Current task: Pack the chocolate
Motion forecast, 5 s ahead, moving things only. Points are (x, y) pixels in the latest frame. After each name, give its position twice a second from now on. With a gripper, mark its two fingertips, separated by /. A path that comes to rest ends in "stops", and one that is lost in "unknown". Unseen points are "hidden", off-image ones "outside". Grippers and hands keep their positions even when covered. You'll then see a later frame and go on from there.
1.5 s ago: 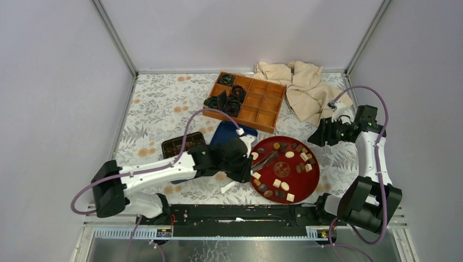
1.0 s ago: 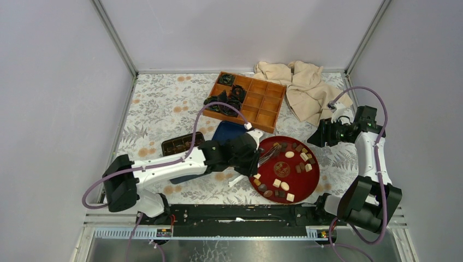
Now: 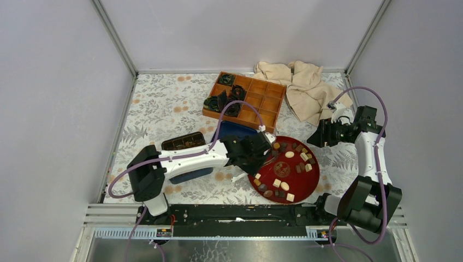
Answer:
metal tongs with white handle: (257, 166) (252, 166) (248, 165) (241, 166) (205, 170) (182, 172) (182, 172) (185, 172) (199, 169) (231, 169) (257, 170)
robot's left gripper: (248, 168)/(256, 173) (250, 165)/(257, 171) (251, 164)/(256, 168) (236, 167)/(242, 170) (194, 168)/(202, 169) (179, 177)/(187, 178) (179, 178)/(187, 178) (178, 178)/(188, 178) (198, 171)/(205, 172) (231, 175)/(236, 177) (252, 173)/(259, 177)

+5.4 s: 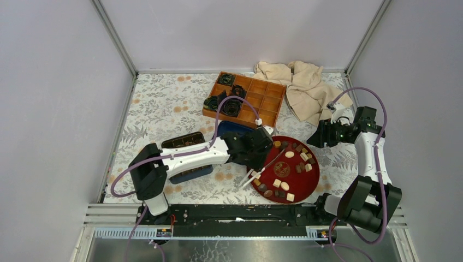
metal tongs with white handle: (264, 168) (264, 169) (263, 169) (263, 169) (264, 168) (267, 161) (273, 153) (282, 149) (288, 146) (290, 149) (291, 152)
robot's left gripper: (252, 164)/(262, 168) (256, 163)/(265, 167) (256, 166)/(265, 171) (258, 170)/(264, 173) (259, 171)/(263, 173) (262, 161)/(267, 163) (268, 152)/(273, 154) (281, 148)/(286, 149) (274, 149)/(286, 155) (279, 151)/(282, 154) (294, 155)/(294, 155)
robot's right gripper: (307, 141)/(315, 139) (307, 141)/(315, 139) (307, 141)/(315, 139) (307, 141)/(315, 139) (307, 142)/(315, 139) (302, 141)/(308, 138) (295, 132)/(300, 133) (286, 129)/(289, 131) (285, 127)/(285, 127) (282, 130)/(282, 130) (281, 133)/(281, 133)

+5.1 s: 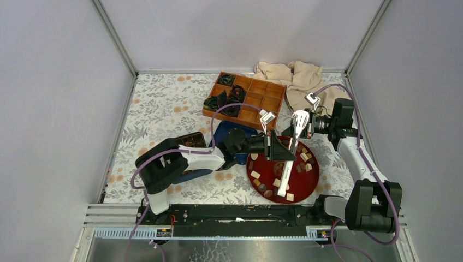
metal tongs with white handle: (292, 153) (290, 153) (291, 151) (294, 146) (295, 147) (296, 144) (296, 142) (296, 142) (295, 142) (294, 140) (291, 138)
robot's left gripper: (296, 155)/(296, 155) (294, 158)/(294, 158) (277, 154)/(279, 165) (283, 157)/(283, 168) (295, 157)/(296, 167) (298, 154)/(301, 163) (299, 150)/(301, 156) (299, 148)/(301, 155) (298, 144)/(300, 151) (296, 140)/(298, 146) (294, 138)/(295, 143)
robot's right gripper: (281, 134)/(281, 134) (281, 135)/(281, 135) (283, 130)/(283, 130) (285, 125)/(285, 125) (284, 125)/(284, 125) (284, 123)/(284, 123) (285, 119)/(285, 119) stops

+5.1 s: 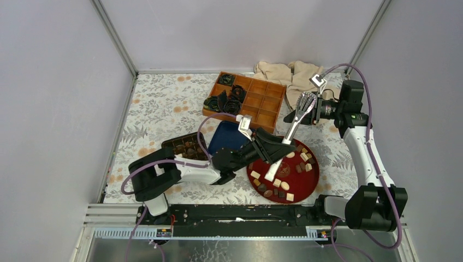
metal tongs with white handle: (289, 137) (274, 133) (270, 135) (274, 140) (278, 138) (279, 137) (280, 137) (276, 138) (265, 135) (259, 150) (256, 163)
robot's left gripper: (291, 138)/(292, 142) (277, 135)/(277, 138) (270, 138)/(273, 140) (275, 144)/(278, 146) (281, 142)/(284, 143) (283, 141)/(284, 142) (283, 141)/(284, 141) (278, 141)/(280, 141) (268, 138)/(269, 138) (262, 155)/(265, 155) (254, 170)/(260, 171)
robot's right gripper: (285, 120)/(283, 119) (292, 124)/(292, 117) (291, 133)/(292, 123) (281, 128)/(282, 126) (279, 122)/(279, 122) (279, 121)/(279, 121) (279, 121)/(278, 122) (282, 129)/(282, 126) (298, 129)/(302, 123) (308, 126)/(318, 126) (309, 129)/(321, 129)

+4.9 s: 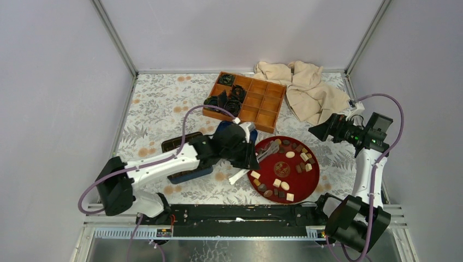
metal tongs with white handle: (255, 162) (258, 169) (263, 162) (266, 159) (268, 157) (267, 156) (266, 155) (262, 157) (242, 158) (213, 161) (192, 170)
dark chocolate piece: (281, 150) (281, 150) (281, 150) (283, 150) (285, 150) (285, 149) (284, 148) (282, 148) (264, 147) (231, 146) hidden
robot's left gripper: (253, 168)/(259, 169) (254, 173)/(260, 175) (259, 164)/(266, 166) (263, 161)/(269, 164) (264, 159)/(271, 162) (264, 158)/(271, 160) (263, 157)/(269, 159) (257, 161)/(264, 163) (239, 163)/(245, 165) (209, 164)/(217, 166) (187, 171)/(195, 171)
robot's right gripper: (309, 129)/(321, 128) (309, 129)/(322, 129) (309, 129)/(322, 129) (309, 130)/(322, 129) (309, 130)/(321, 129) (309, 130)/(321, 129) (309, 130)/(321, 129) (309, 130)/(321, 129) (308, 130)/(321, 129) (307, 131)/(318, 129) (302, 134)/(312, 131)

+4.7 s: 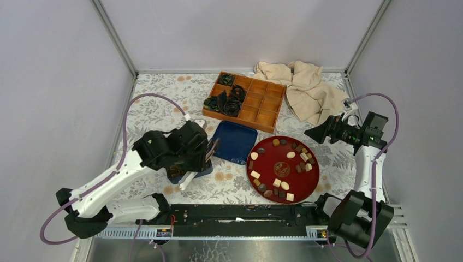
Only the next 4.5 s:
metal tongs with white handle: (200, 164) (186, 174) (179, 178) (179, 175) (180, 173) (180, 173) (181, 171) (202, 170) (230, 169) (258, 168)
robot's left gripper: (197, 166)/(205, 167) (183, 175)/(191, 175) (178, 186)/(186, 184) (176, 183)/(184, 180) (176, 182)/(184, 180) (177, 182)/(185, 180) (177, 179)/(186, 177) (177, 179)/(186, 177) (206, 168)/(212, 167) (253, 172)/(259, 174)

